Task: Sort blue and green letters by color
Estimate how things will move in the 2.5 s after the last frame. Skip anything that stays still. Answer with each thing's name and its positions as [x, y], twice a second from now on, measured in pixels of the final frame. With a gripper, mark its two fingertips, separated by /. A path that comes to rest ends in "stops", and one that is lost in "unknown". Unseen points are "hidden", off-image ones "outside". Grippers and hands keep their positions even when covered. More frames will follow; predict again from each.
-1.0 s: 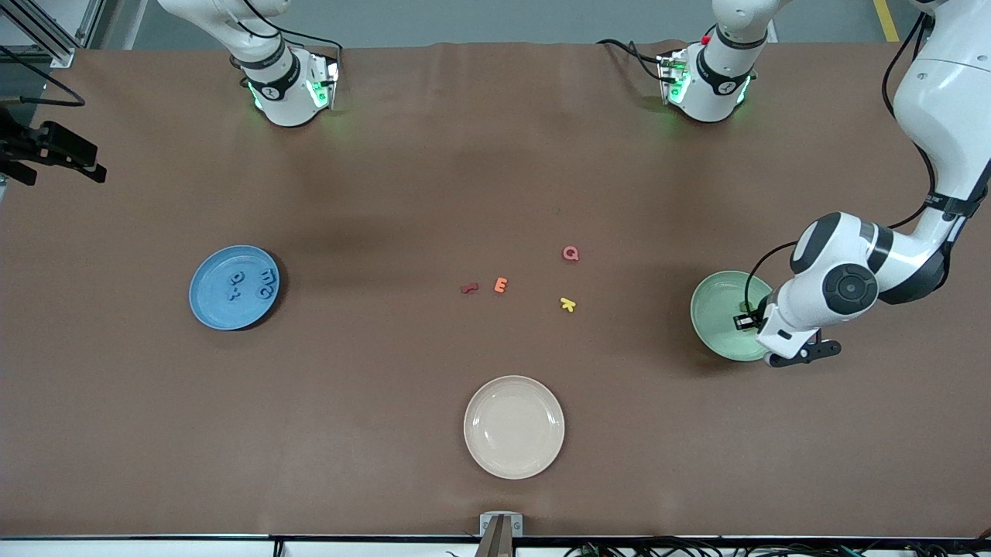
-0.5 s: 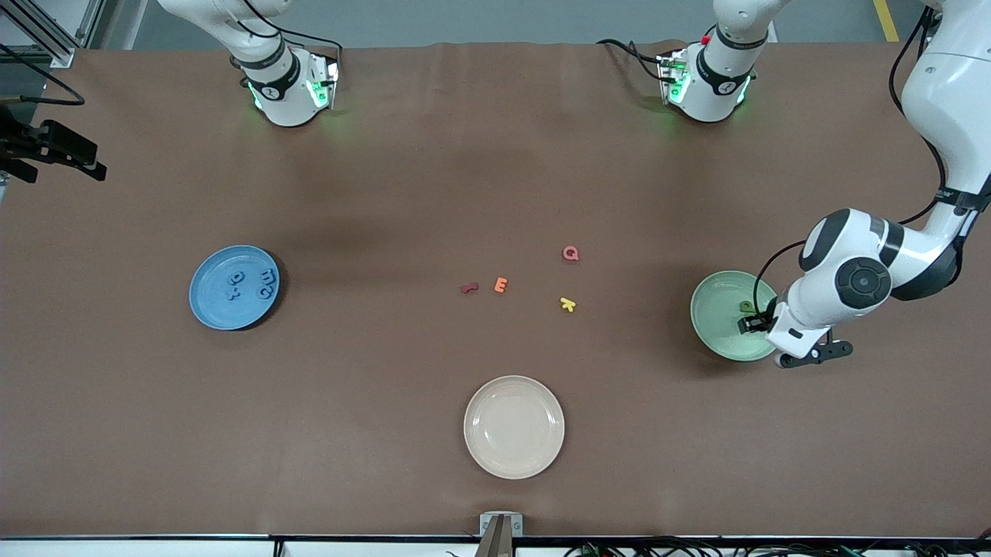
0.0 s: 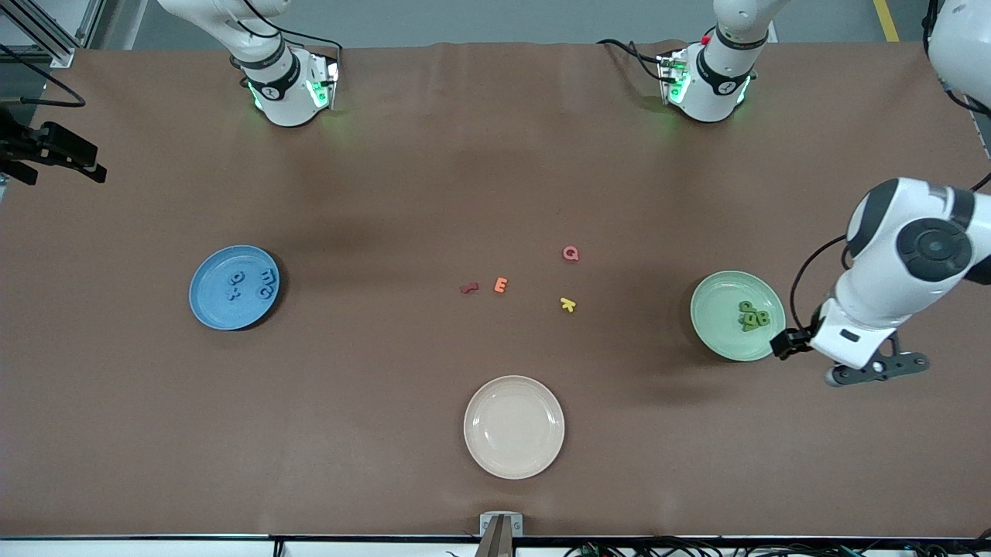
robot's left gripper: [785, 356]/[837, 346] [813, 344]/[875, 336] [794, 315]/[856, 307] [855, 247]/[923, 242] [842, 206]/[908, 202] [841, 195]/[908, 190]

